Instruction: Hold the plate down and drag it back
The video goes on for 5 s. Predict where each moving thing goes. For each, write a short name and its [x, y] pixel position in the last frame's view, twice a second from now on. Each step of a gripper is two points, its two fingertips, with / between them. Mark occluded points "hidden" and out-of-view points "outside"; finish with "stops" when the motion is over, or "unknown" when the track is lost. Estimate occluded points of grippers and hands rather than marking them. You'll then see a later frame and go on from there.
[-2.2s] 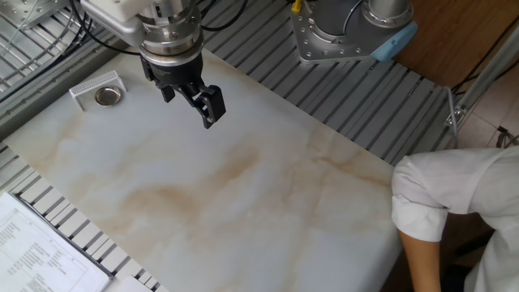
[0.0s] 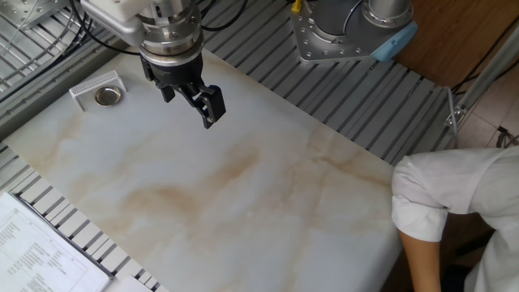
gripper: [208, 121]/[172, 97] [208, 121]/[172, 97] [208, 121]/[172, 97] [192, 114]/[191, 114] [194, 115]/[193, 115] [188, 109]/[186, 108] [180, 103]/[178, 101] [165, 105]/[164, 104] [154, 108]/[144, 103] [146, 127]/[126, 117] [138, 129]/[119, 117]

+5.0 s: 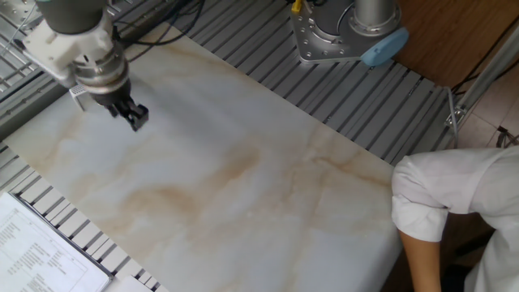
gripper: [138, 129]/[119, 117] [130, 109]/[112, 96] [127, 109]/[109, 96] [124, 114]/[106, 101] [119, 106]/[100, 94] [125, 108]/[107, 97] [127, 110]/[110, 99] [125, 107]/[109, 97] [122, 102]/[107, 92] [123, 104]/[111, 96] [123, 105]/[114, 98]

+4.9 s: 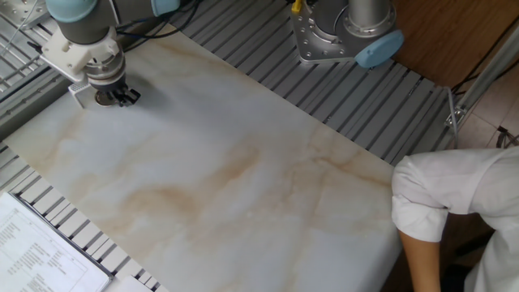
small round metal plate: [108, 97] [108, 97] [108, 97] [108, 97] [107, 97] [107, 98] [105, 99] [105, 100] [109, 104] [117, 112] [129, 120]
gripper: [124, 105]/[114, 98] [122, 104]/[113, 98] [120, 104]/[115, 102] [120, 104]/[115, 102] [124, 107]/[111, 99] [121, 107]/[112, 101] [120, 107]/[112, 102] [117, 105]/[116, 105] [120, 109]/[119, 108] [128, 116]/[127, 115] [139, 124]/[139, 124]

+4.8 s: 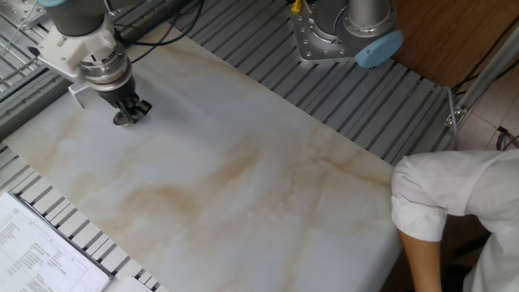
small round metal plate: [126, 118] [133, 123] [139, 128] [150, 138] [158, 143] [169, 151] [186, 163] [199, 174] [215, 181] [219, 185] [224, 188]
gripper: [135, 121]/[135, 121] [143, 127]/[143, 127] [147, 129]/[146, 129] [157, 137]/[156, 137] [164, 142]/[164, 142] [175, 150]/[174, 149] [190, 160]/[190, 160] [204, 170]/[203, 170] [219, 176]/[219, 175] [232, 185]/[231, 185] [241, 191]/[226, 184]

